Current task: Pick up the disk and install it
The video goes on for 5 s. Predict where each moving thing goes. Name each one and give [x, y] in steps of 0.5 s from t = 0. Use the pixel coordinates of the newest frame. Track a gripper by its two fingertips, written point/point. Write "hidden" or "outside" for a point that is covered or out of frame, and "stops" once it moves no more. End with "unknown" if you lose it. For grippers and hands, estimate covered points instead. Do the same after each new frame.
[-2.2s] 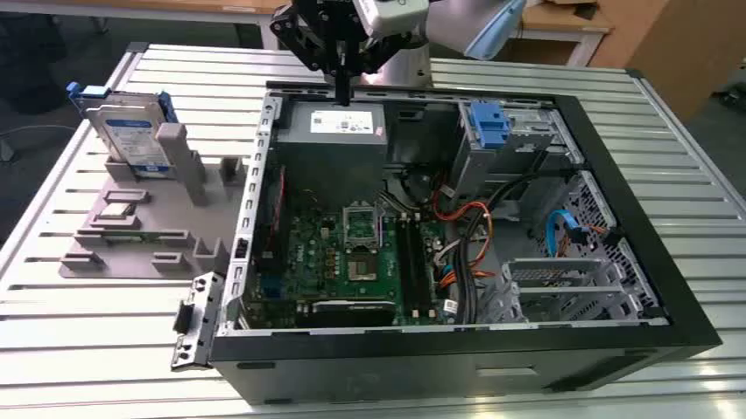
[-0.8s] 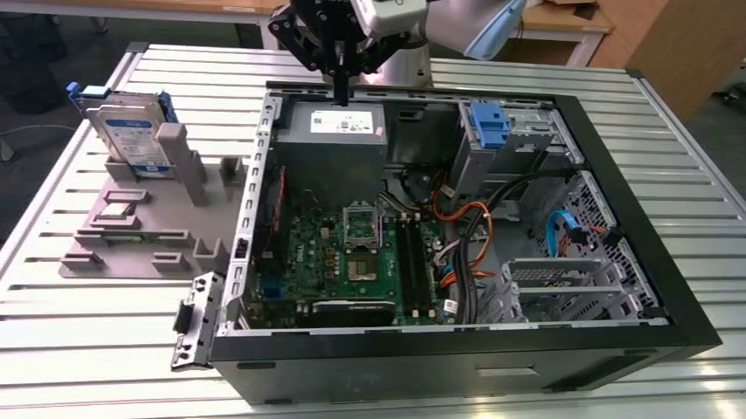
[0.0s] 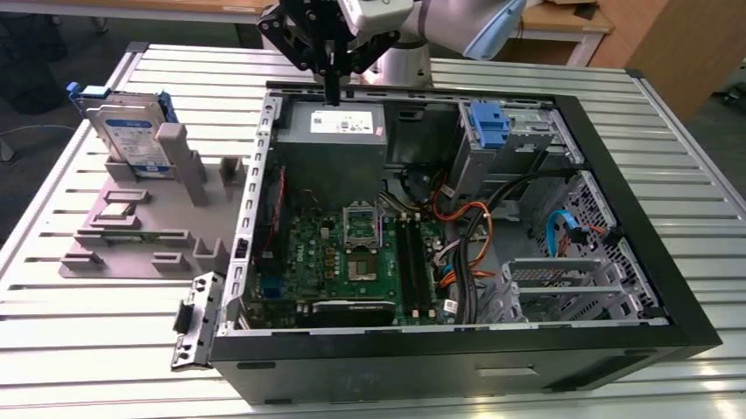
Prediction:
black robot gripper: [330, 105]/[337, 105] [329, 105]/[336, 105] [327, 105]/[334, 105] [323, 105]/[330, 105] [315, 104]/[322, 104] [308, 104]/[315, 104] [302, 104]/[309, 104] [297, 104]/[304, 104] [291, 104]/[298, 104] [285, 104]/[292, 104] [279, 104]/[286, 104]

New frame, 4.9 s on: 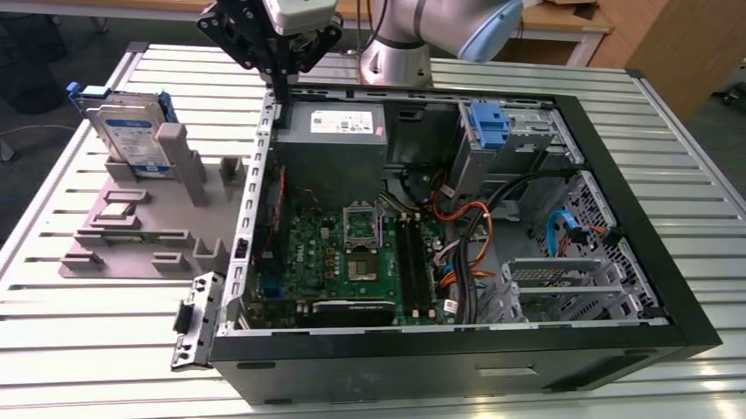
black robot gripper: [280, 104]/[287, 104] [276, 104]/[283, 104] [274, 104]/[281, 104] [272, 104]/[279, 104] [266, 104]/[273, 104] [261, 104]/[268, 104] [256, 103]/[263, 104] [250, 103]/[257, 104] [245, 102]/[252, 103] [241, 102]/[248, 102] [237, 102]/[244, 102]

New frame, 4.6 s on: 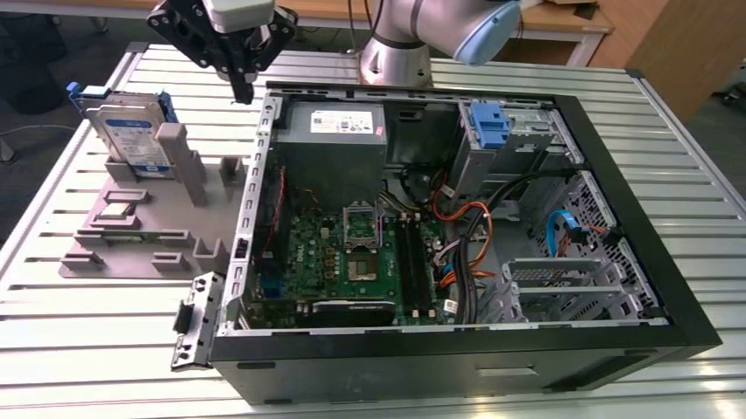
black robot gripper: [240, 102]/[247, 102] [237, 102]/[244, 102] [234, 102]/[241, 102] [231, 102]/[238, 102] [228, 102]/[235, 102] [226, 102]/[233, 102] [224, 102]/[231, 102] [221, 102]/[228, 102] [216, 102]/[223, 102] [212, 102]/[219, 102] [205, 102]/[212, 102]

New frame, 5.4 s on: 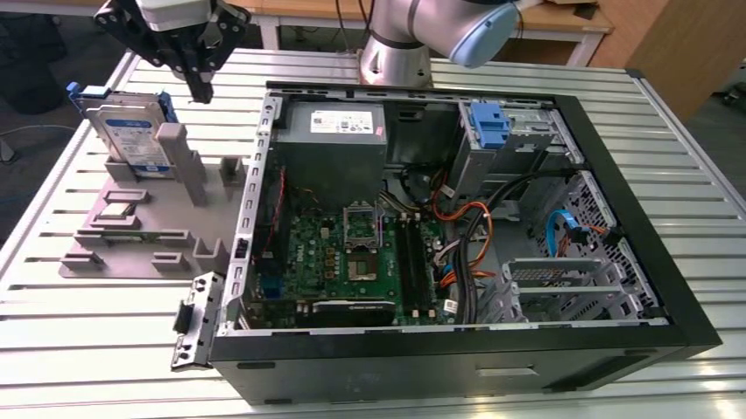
black robot gripper: [199, 102]/[206, 102] [195, 102]/[202, 102] [192, 102]/[199, 102] [191, 102]/[198, 102] [185, 102]/[192, 102] [182, 102]/[189, 102] [181, 102]/[188, 102] [179, 102]/[186, 102] [176, 102]/[183, 102] [172, 102]/[180, 102] [167, 102]/[174, 102]

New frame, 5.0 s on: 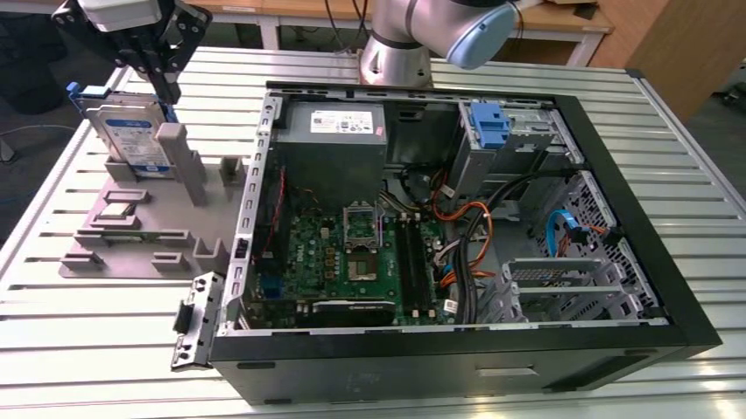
black robot gripper: [167, 102]/[174, 102] [163, 103]/[170, 103] [162, 104]/[169, 104] [161, 104]/[168, 104] [157, 106]/[164, 106] [152, 107]/[159, 107] stops

